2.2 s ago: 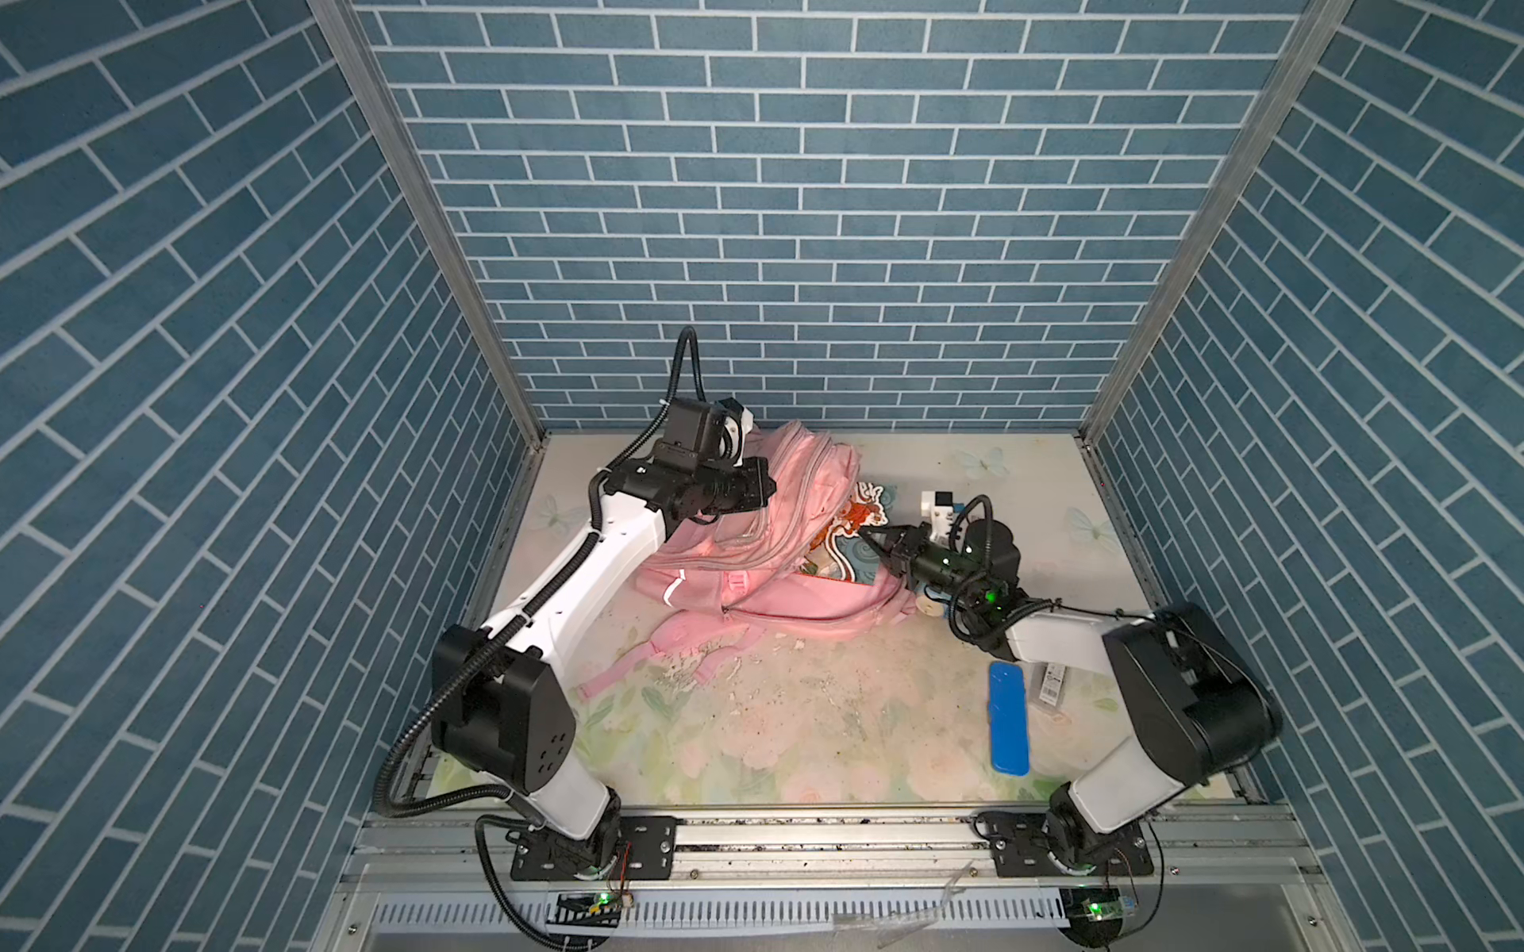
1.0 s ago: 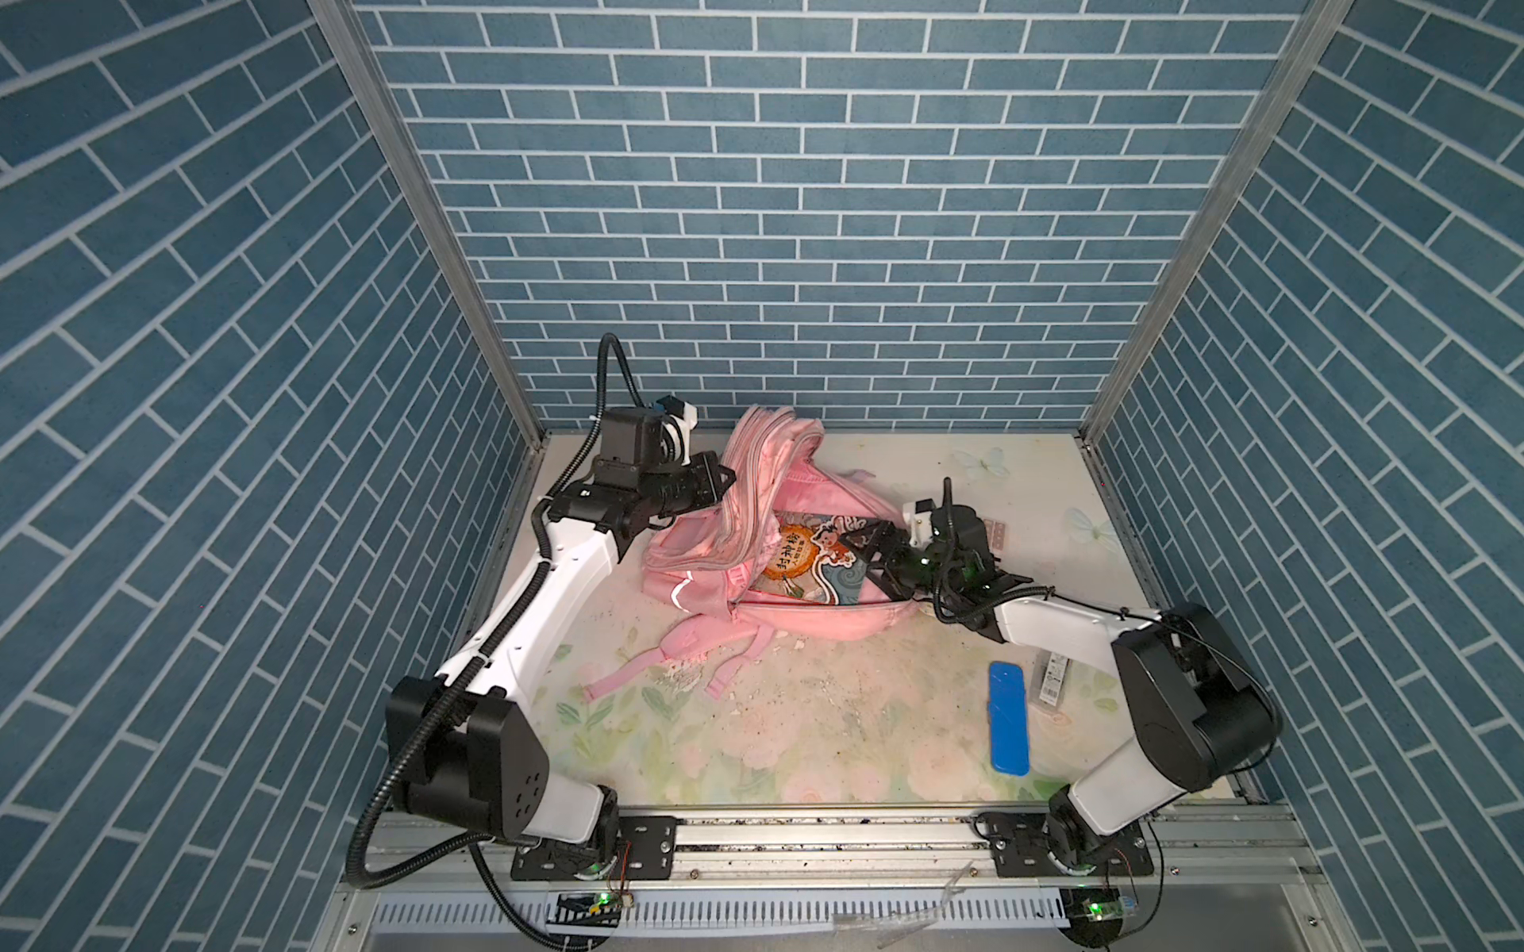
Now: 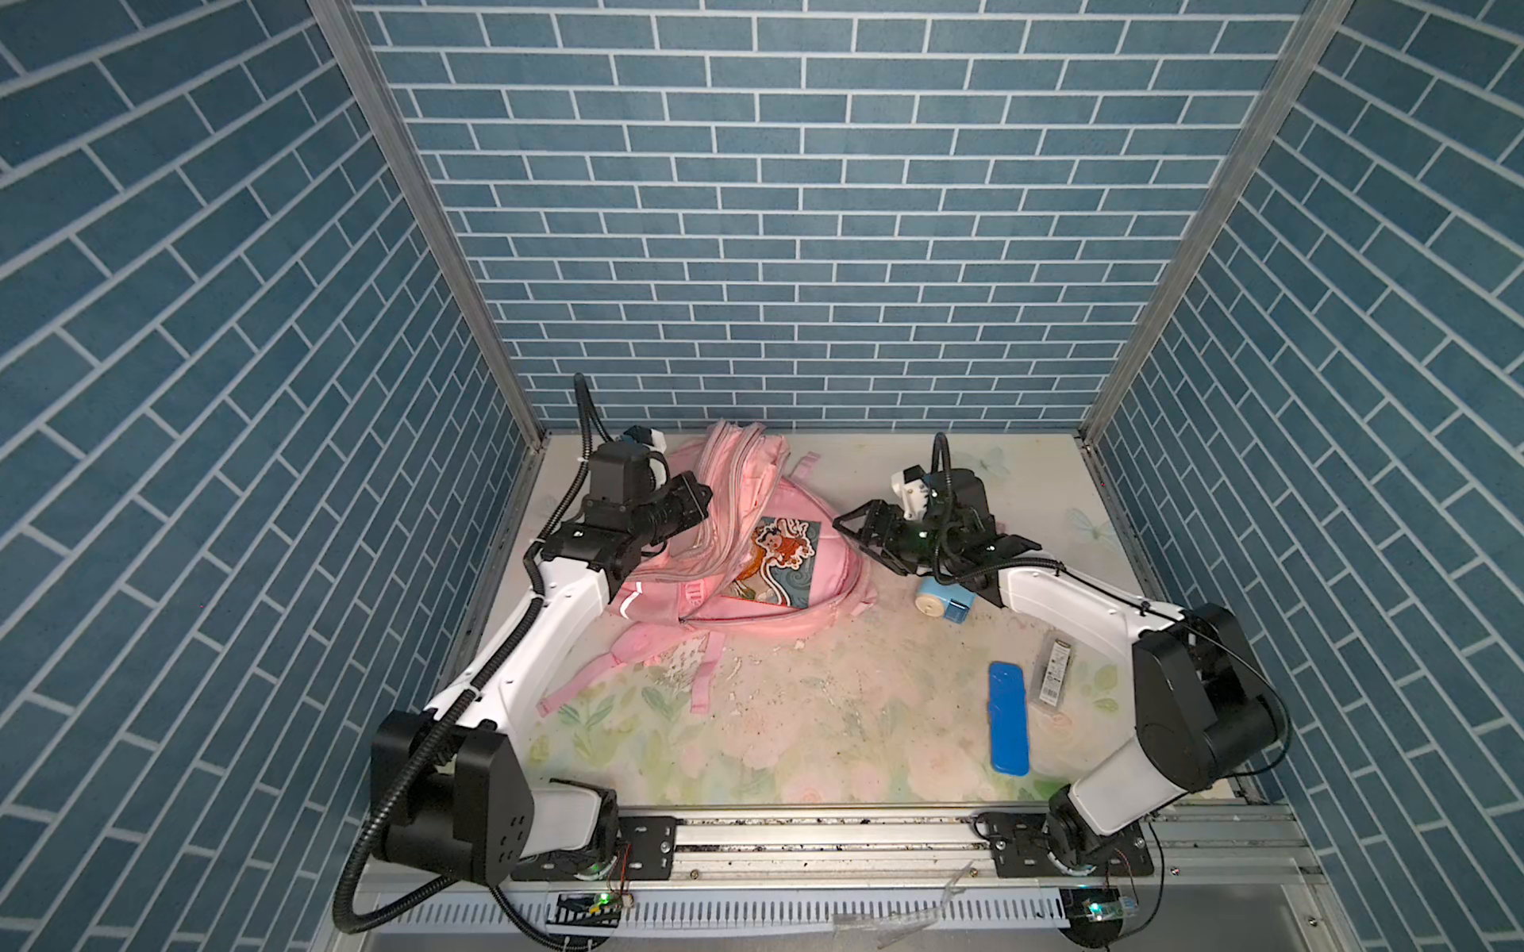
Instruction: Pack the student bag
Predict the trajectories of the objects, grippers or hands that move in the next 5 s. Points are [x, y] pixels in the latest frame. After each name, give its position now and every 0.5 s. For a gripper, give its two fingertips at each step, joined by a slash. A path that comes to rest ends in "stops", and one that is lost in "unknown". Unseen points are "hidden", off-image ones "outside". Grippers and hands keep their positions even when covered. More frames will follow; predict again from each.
pink backpack: [736, 543] [762, 564] [760, 562] [753, 562] [734, 551] [722, 539] stops
robot's left gripper: [709, 491]/[711, 491] [769, 535]/[779, 531] [720, 522]/[756, 534] [693, 556]/[719, 586] [695, 589]/[712, 625] [702, 601]/[717, 637] [745, 619]/[761, 655] [786, 597]/[804, 631] [722, 575]/[741, 614] [674, 596]/[689, 633] [706, 618]/[711, 630]
robot's right gripper: [837, 522]/[861, 543] [888, 544]/[915, 564] [885, 570]/[915, 590] [841, 595]/[865, 614] [835, 581]/[851, 599] [844, 543]/[857, 559] [842, 509]/[856, 525] [873, 487]/[894, 503] [860, 537]/[883, 551] [850, 572]/[873, 583] [857, 589]/[873, 582]

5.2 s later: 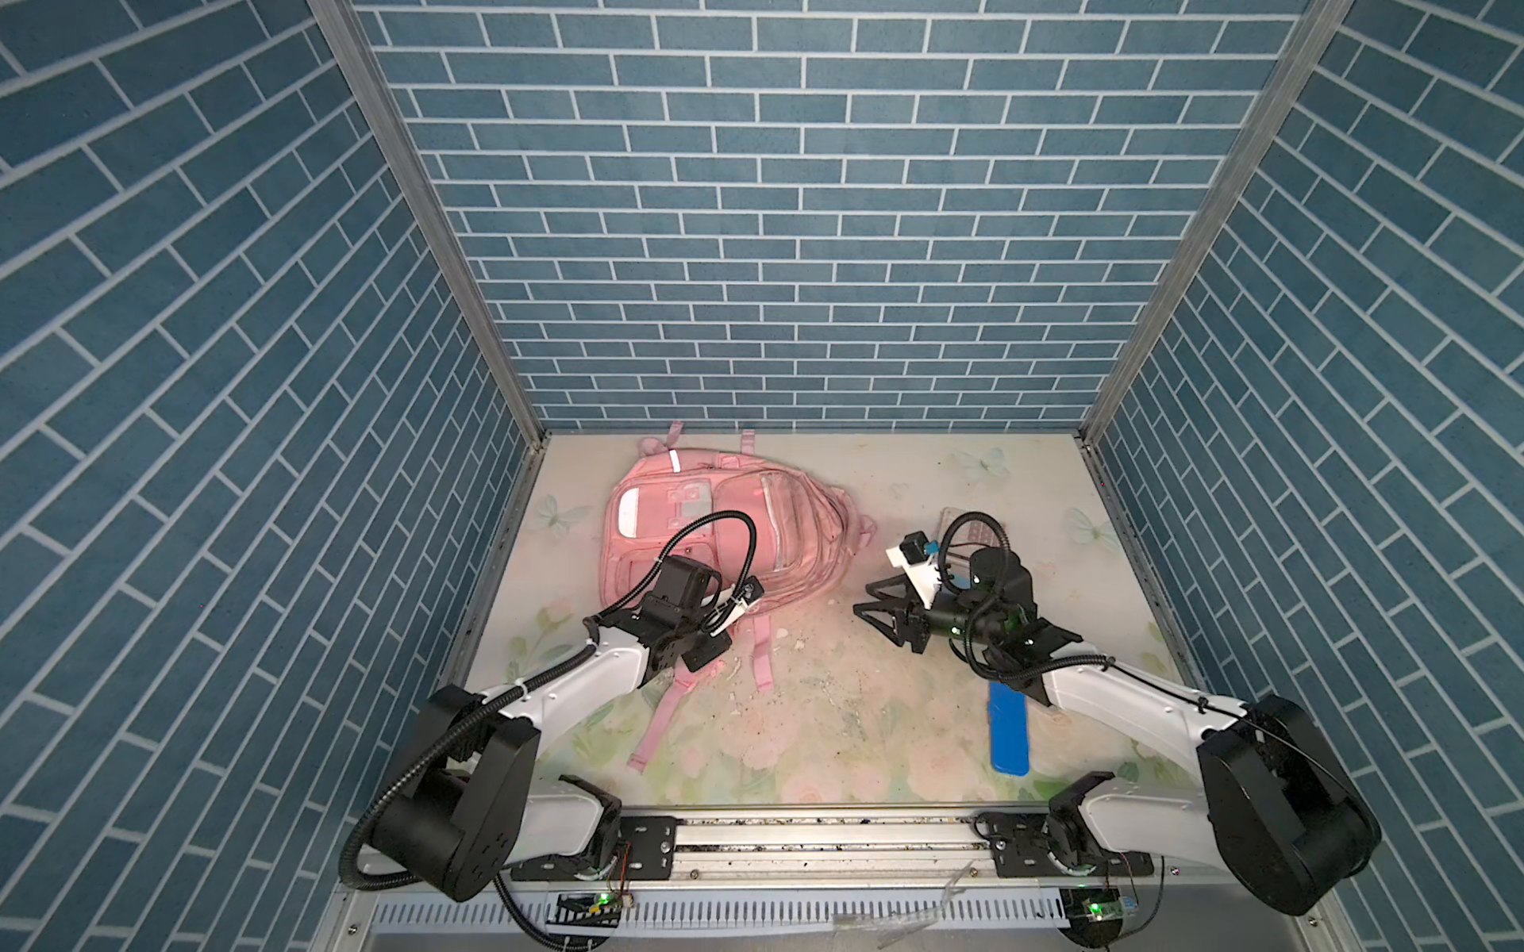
robot's left gripper: [720, 625]/[720, 626] [761, 611]/[762, 612] [787, 599]/[788, 599] [791, 601]/[793, 601] [790, 598]/[792, 598] [783, 603]/[785, 603] [766, 608]/[767, 609] [753, 624]/[754, 624] [715, 611]/[718, 612] [709, 642]/[732, 628] [748, 655]/[758, 627]
robot's right gripper: [854, 609]/[865, 591] [821, 632]/[829, 614] [814, 630]/[823, 613] [800, 611]/[811, 596] [796, 597]/[803, 588] [802, 595]/[805, 592] [823, 591]/[826, 588] [861, 580]/[864, 578] [830, 602]/[831, 599] [816, 607]/[818, 604] [813, 612]/[815, 609]

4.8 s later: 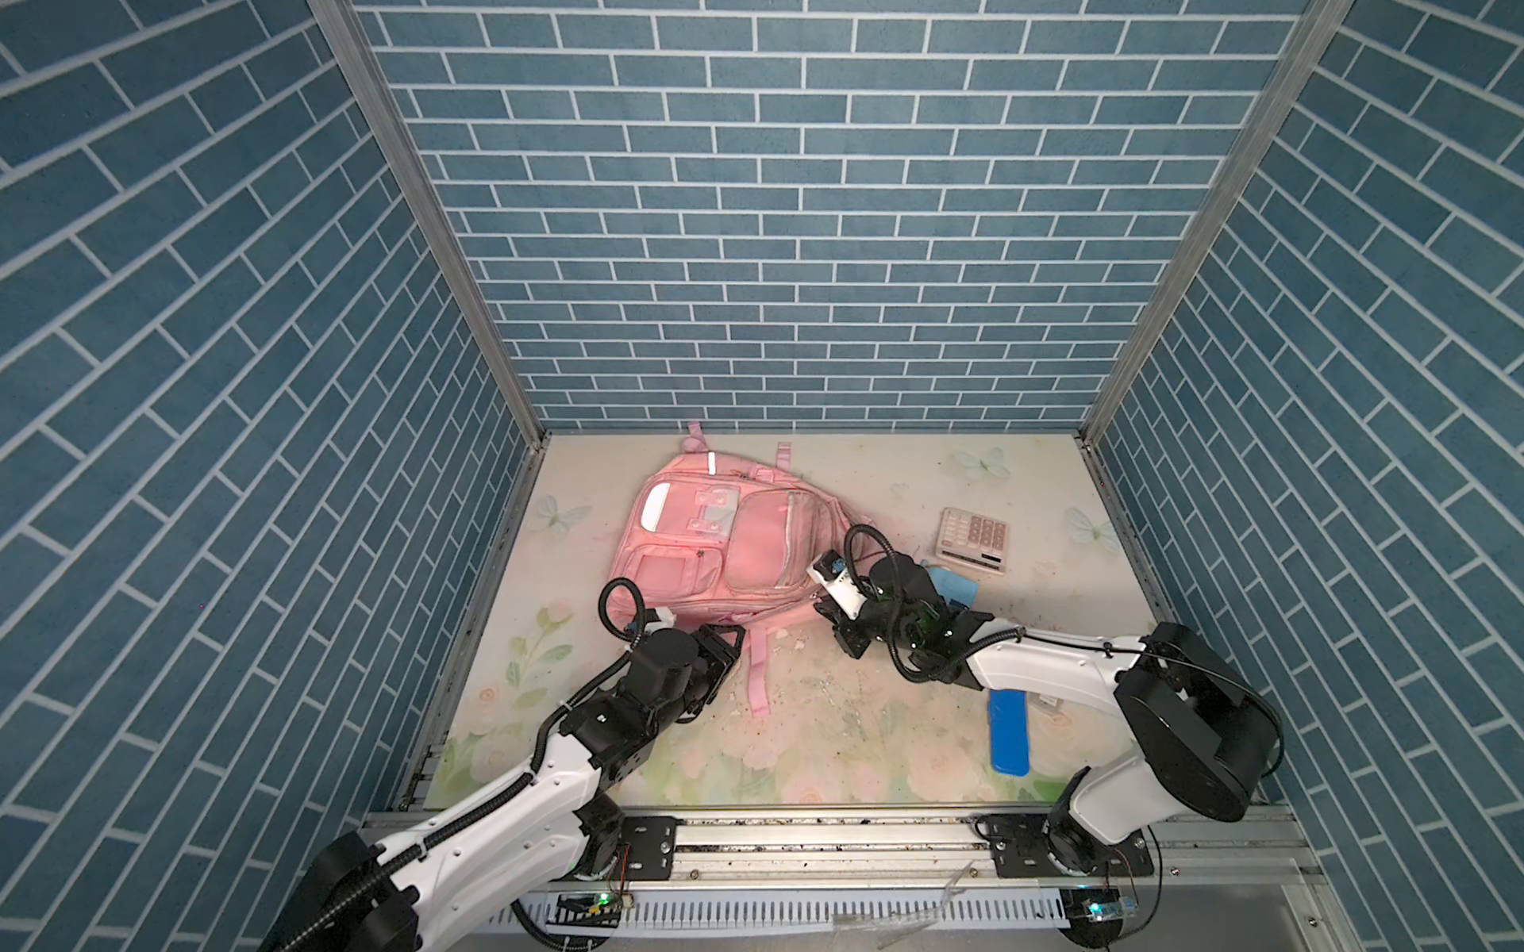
pink backpack: [726, 540] [718, 546] [712, 551] [723, 551] [736, 550] [744, 546] stops
robot's left gripper: [728, 655]/[743, 630] [752, 650]/[761, 622] [767, 629]/[767, 629] [759, 635]/[760, 632] [752, 625]/[754, 623] [714, 589]/[720, 583] [743, 625]/[758, 597] [751, 645]/[760, 619] [742, 631]/[742, 631] [716, 611]/[716, 611] [680, 594]/[683, 591]
robot's right gripper: [815, 607]/[817, 605] [806, 620]/[808, 617] [794, 645]/[795, 641] [844, 614]/[846, 612] [858, 595]/[860, 593] [808, 627]/[810, 624] [799, 635]/[801, 632] [795, 643]/[796, 640] [792, 645]/[794, 642] [832, 605]/[834, 603] [804, 622]/[806, 620]

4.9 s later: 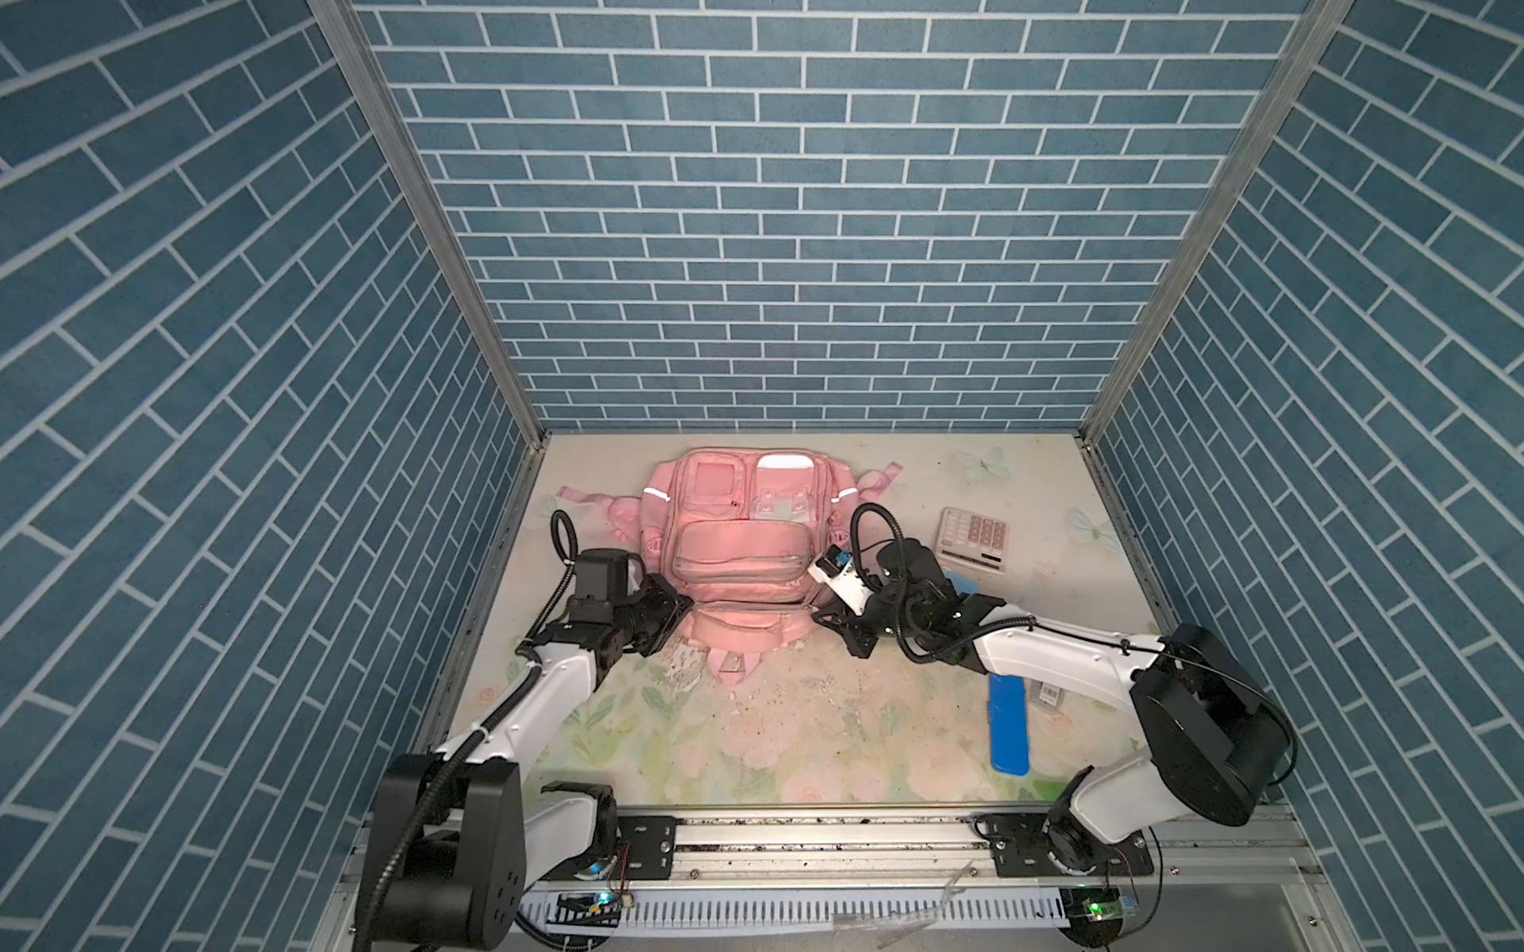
robot's left gripper: [688, 601]/[689, 601] [702, 610]/[721, 581] [748, 647]/[761, 614] [744, 651]/[751, 627] [747, 641]/[747, 641] [743, 634]/[743, 633] [749, 631]/[750, 630] [746, 633]/[746, 632] [747, 637]/[747, 636] [747, 650]/[755, 628] [712, 575]/[744, 561]
robot's right gripper: [815, 617]/[816, 614] [793, 626]/[795, 623] [792, 635]/[793, 632] [791, 651]/[792, 648] [791, 648]/[792, 645] [823, 616]/[824, 613] [848, 591]/[850, 588] [863, 570]/[864, 568] [861, 565]/[863, 563] [867, 561]/[889, 544] [886, 568]/[911, 549]

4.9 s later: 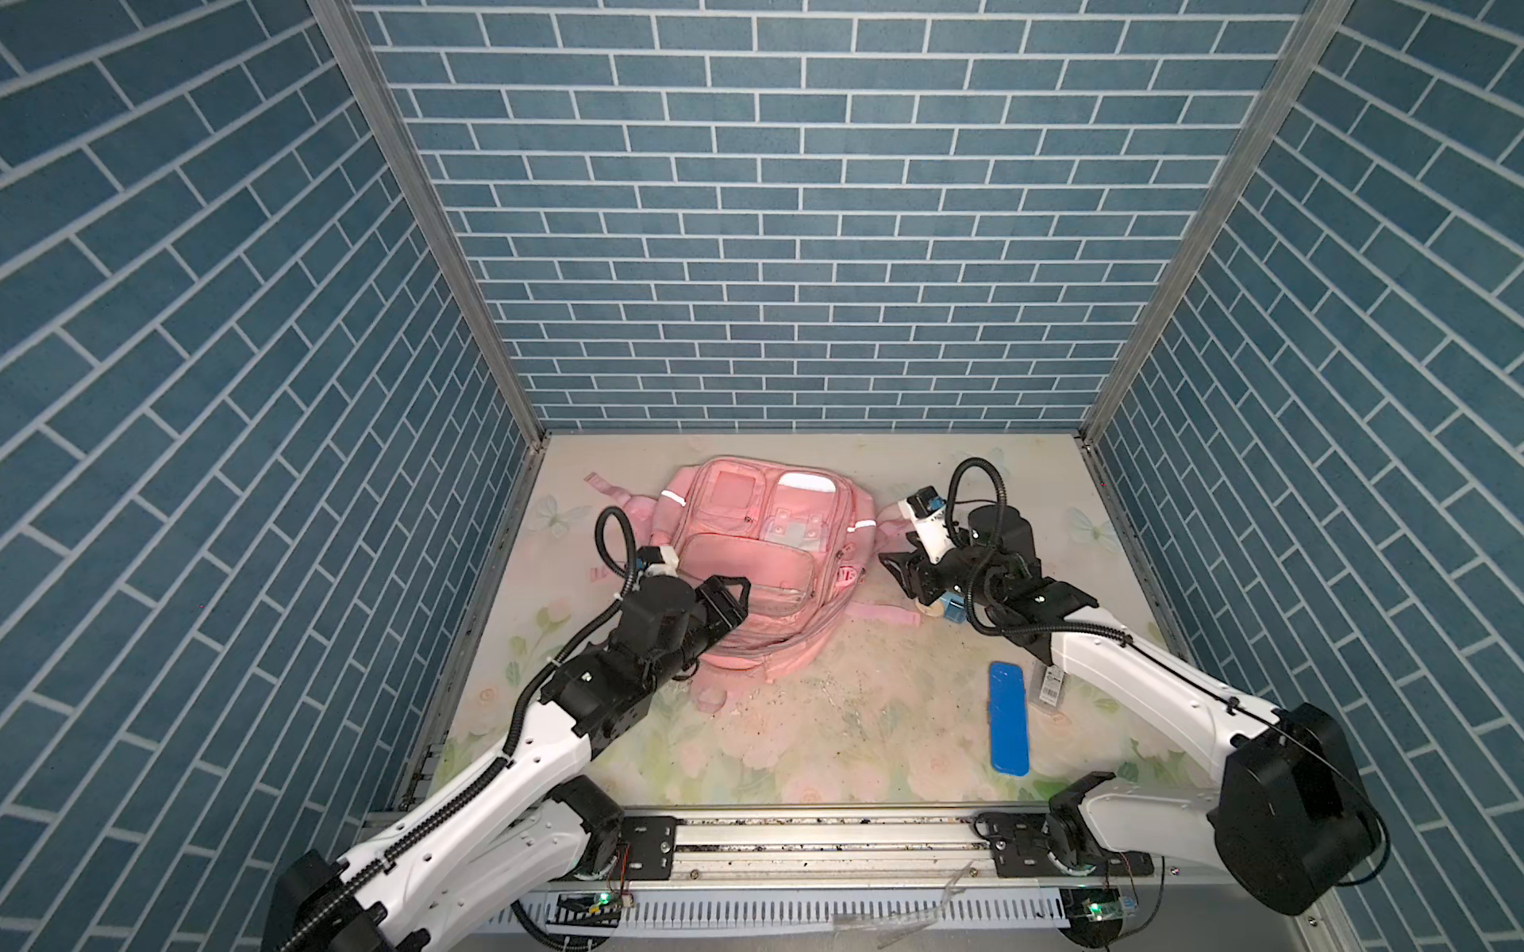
pink backpack: [760, 559] [760, 559] [760, 558] [760, 555] [757, 547] [750, 537] [748, 564] [738, 571] stops
robot's left gripper: [721, 603]/[747, 582] [752, 585]/[776, 616] [769, 599]/[776, 638] [783, 600]/[787, 638] [790, 591]/[797, 619] [790, 580]/[790, 580] [765, 583]/[766, 584] [752, 585]/[752, 585] [746, 589]/[747, 590] stops
robot's right gripper: [881, 557]/[907, 539] [896, 596]/[921, 576] [894, 598]/[919, 578] [896, 595]/[922, 576] [896, 592]/[921, 573] [891, 601]/[912, 582] [858, 573]/[874, 553] [833, 575]/[844, 553] [830, 555]/[837, 537] [820, 548]/[825, 533] [815, 567]/[817, 556]

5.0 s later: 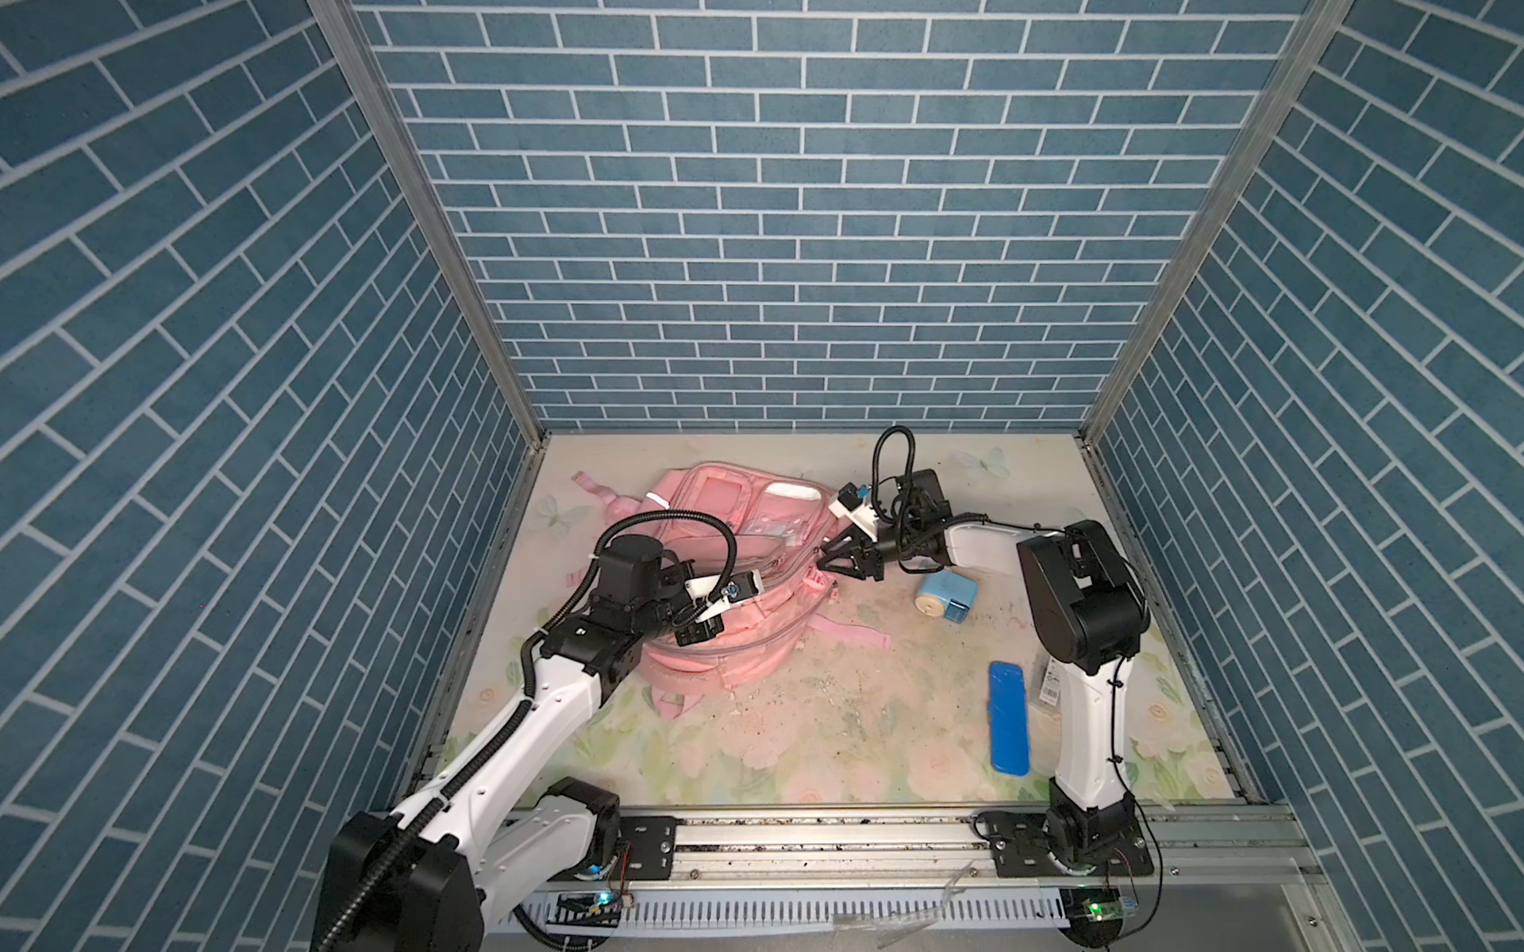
robot's left gripper: [740, 586]/[740, 586] [740, 585]/[740, 585] [738, 583]/[739, 583] [736, 579]/[736, 580] [734, 579]/[734, 580] [758, 582]/[758, 582] [780, 589]/[781, 589] [798, 566]/[798, 567] [788, 558]/[804, 563] [737, 587]/[764, 612] [742, 608]/[744, 609]
robot's right gripper: [816, 567]/[818, 555] [817, 569]/[817, 565] [818, 563]/[819, 558] [812, 562]/[813, 558] [816, 554]/[816, 552] [809, 566]/[810, 564] [821, 541]/[822, 540] [828, 565]/[829, 563] [816, 580]/[817, 578] stops

